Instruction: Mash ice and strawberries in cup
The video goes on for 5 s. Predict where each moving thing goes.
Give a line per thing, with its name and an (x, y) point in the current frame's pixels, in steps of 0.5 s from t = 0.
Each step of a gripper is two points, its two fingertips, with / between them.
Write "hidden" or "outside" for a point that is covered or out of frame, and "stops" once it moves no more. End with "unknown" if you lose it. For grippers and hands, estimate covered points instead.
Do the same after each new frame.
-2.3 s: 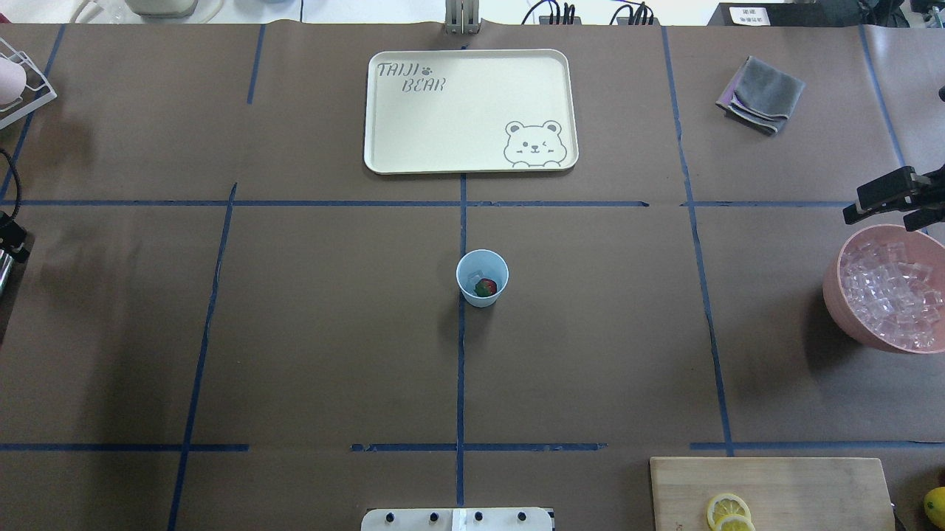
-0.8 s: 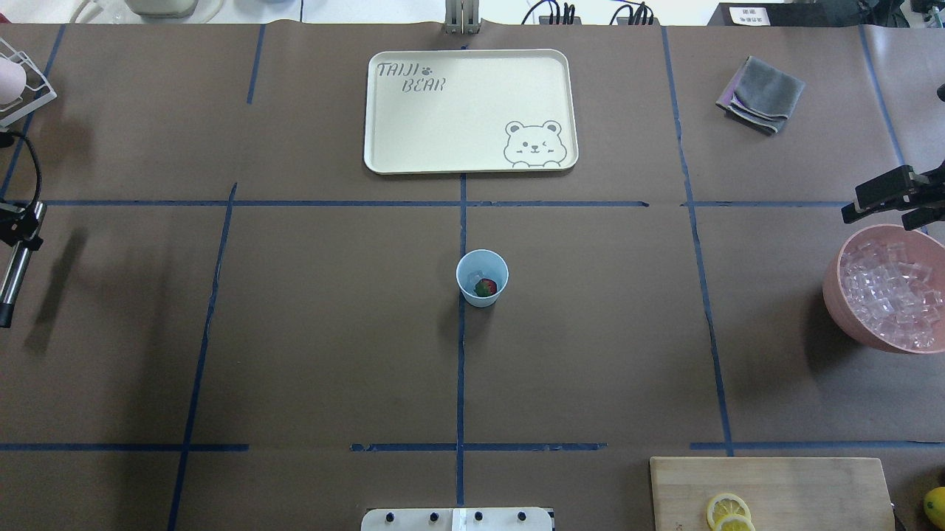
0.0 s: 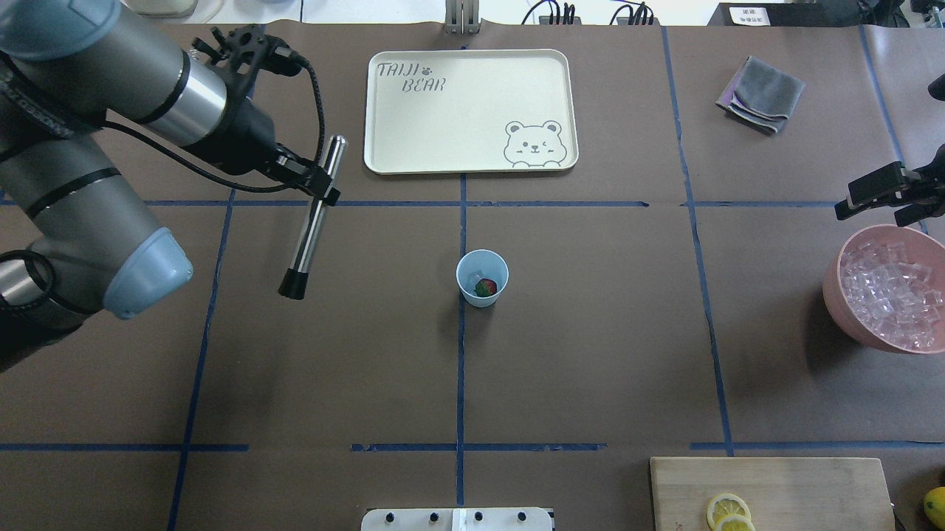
steel muddler with black tip: (313, 218) (391, 195) (449, 197) (474, 219) (479, 242) (486, 253) (490, 258) (490, 261) (490, 264) (495, 254) (485, 215)
robot's left gripper: (317, 192)/(331, 198) (415, 167)/(426, 179) (466, 176)/(479, 190) (479, 200)/(492, 216) (482, 222)/(496, 238) (493, 228)/(507, 243) (496, 236)/(509, 251) (495, 242)/(508, 257) (495, 245)/(508, 260) (503, 234)/(517, 250) (494, 185)/(511, 202)

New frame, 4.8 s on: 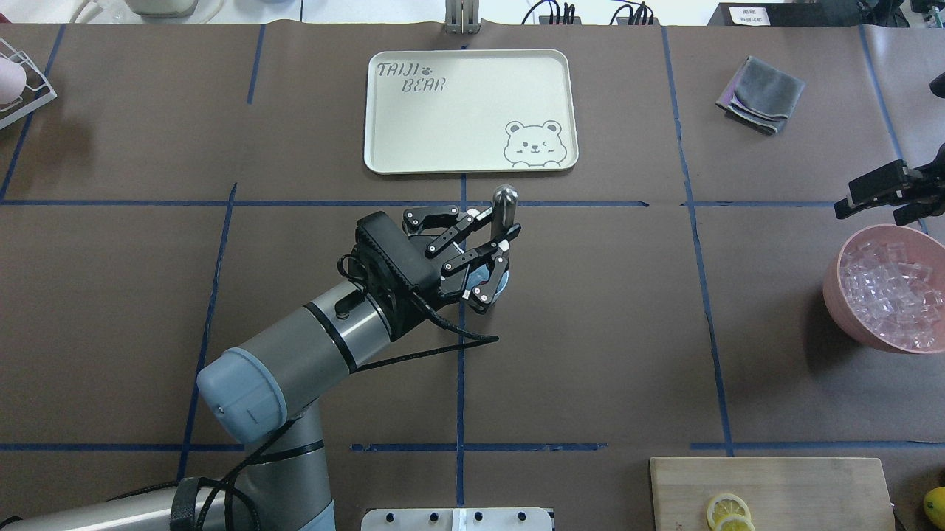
steel muddler with black tip: (499, 236) (463, 184) (377, 169) (289, 163) (148, 177) (48, 237) (3, 265) (0, 270) (0, 275) stops
robot's left gripper: (504, 209)/(520, 226) (463, 156)/(482, 173) (389, 157)/(407, 170) (274, 142)/(292, 154) (148, 154)/(165, 165) (46, 214)/(64, 222) outside/(9, 263) outside/(3, 283) outside outside outside

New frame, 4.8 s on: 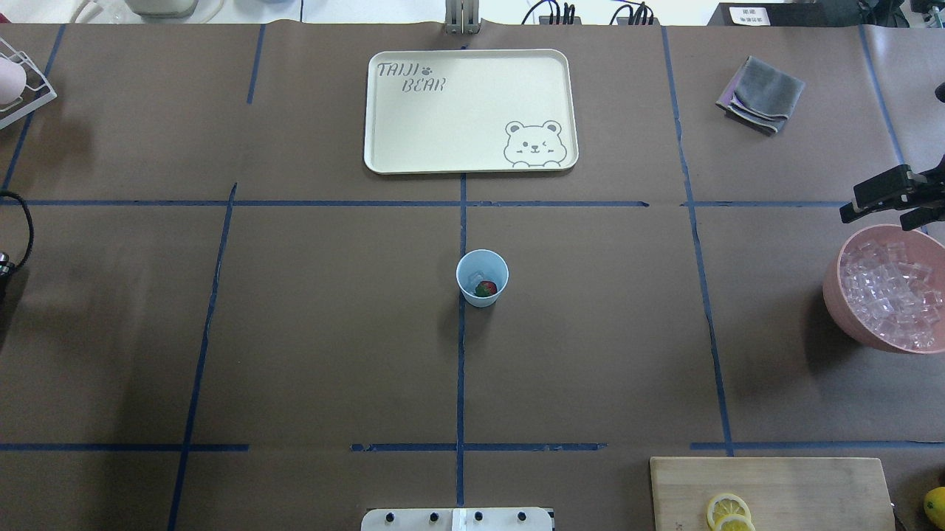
robot's left gripper: outside outside outside/(9, 303) outside/(14, 295) outside outside outside outside outside outside outside
robot's right gripper: (844, 217)/(900, 224) (844, 217)/(900, 224) (844, 217)/(900, 224) (844, 217)/(900, 224) (847, 215)/(903, 222) (903, 213)/outside outside outside outside outside outside

